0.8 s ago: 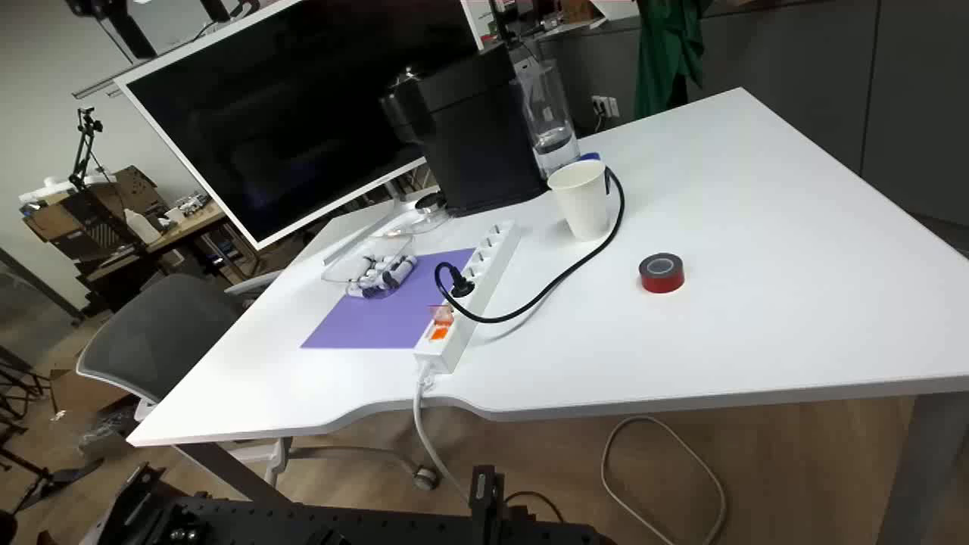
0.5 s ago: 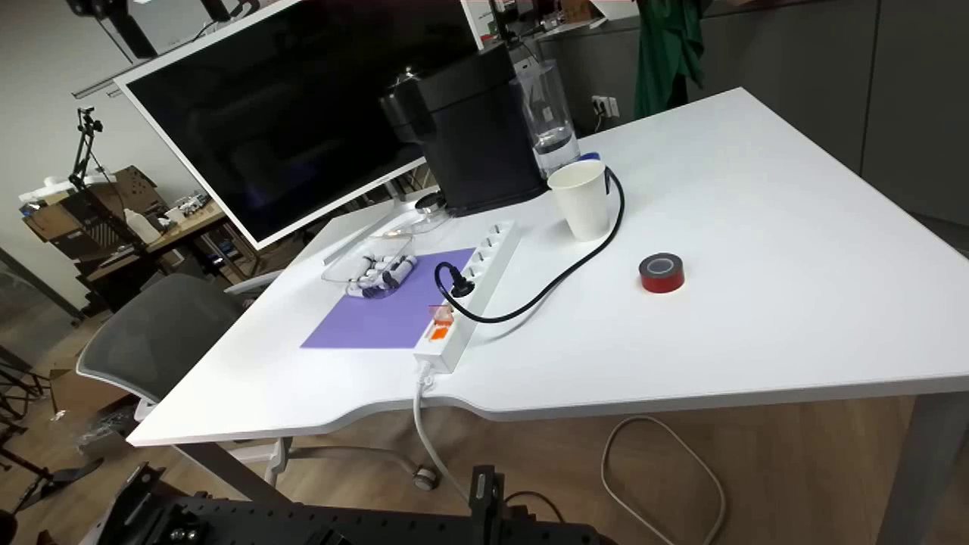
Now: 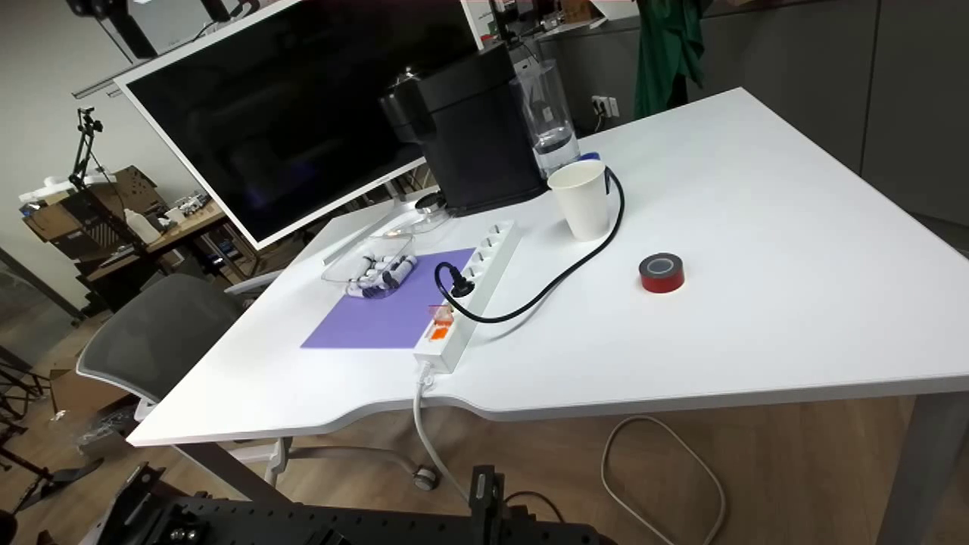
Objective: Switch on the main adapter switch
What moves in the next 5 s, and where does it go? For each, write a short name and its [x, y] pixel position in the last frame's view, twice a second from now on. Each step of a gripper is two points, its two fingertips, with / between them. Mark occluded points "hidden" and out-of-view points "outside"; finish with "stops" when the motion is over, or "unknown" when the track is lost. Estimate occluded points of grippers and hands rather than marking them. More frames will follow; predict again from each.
gripper: [222, 18]/[153, 53] [266, 69]/[204, 101] [320, 171]/[264, 190] [387, 248]/[335, 260] [410, 301]/[380, 304] [417, 323]/[415, 323] [418, 324]/[418, 324] [432, 318]/[432, 318] [438, 320]/[438, 320] [441, 330]/[440, 330] [443, 332]/[443, 332]

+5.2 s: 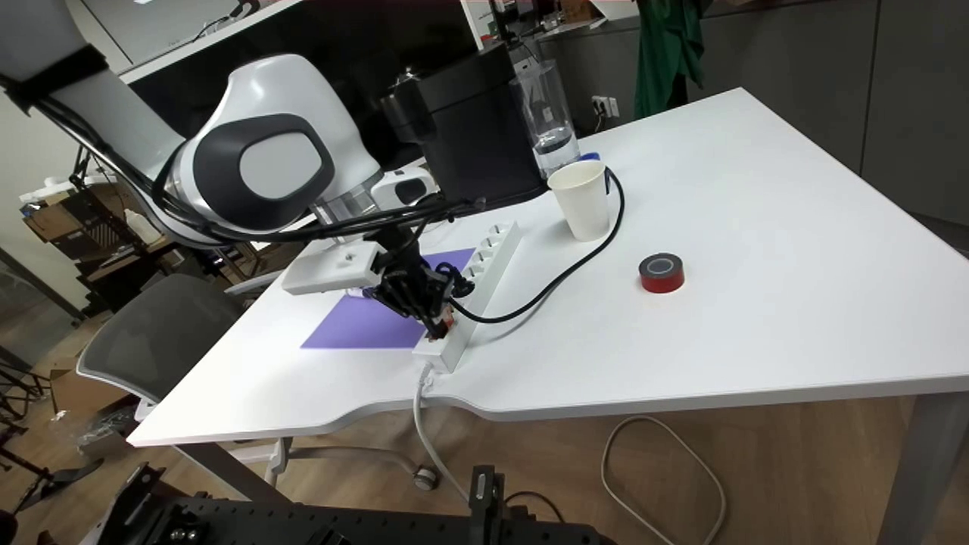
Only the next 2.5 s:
gripper: [443, 333]/[443, 333] [445, 333]/[444, 333] [445, 333]/[444, 333] [421, 306]/[416, 306] [401, 250]/[369, 261] [364, 194]/[316, 219]

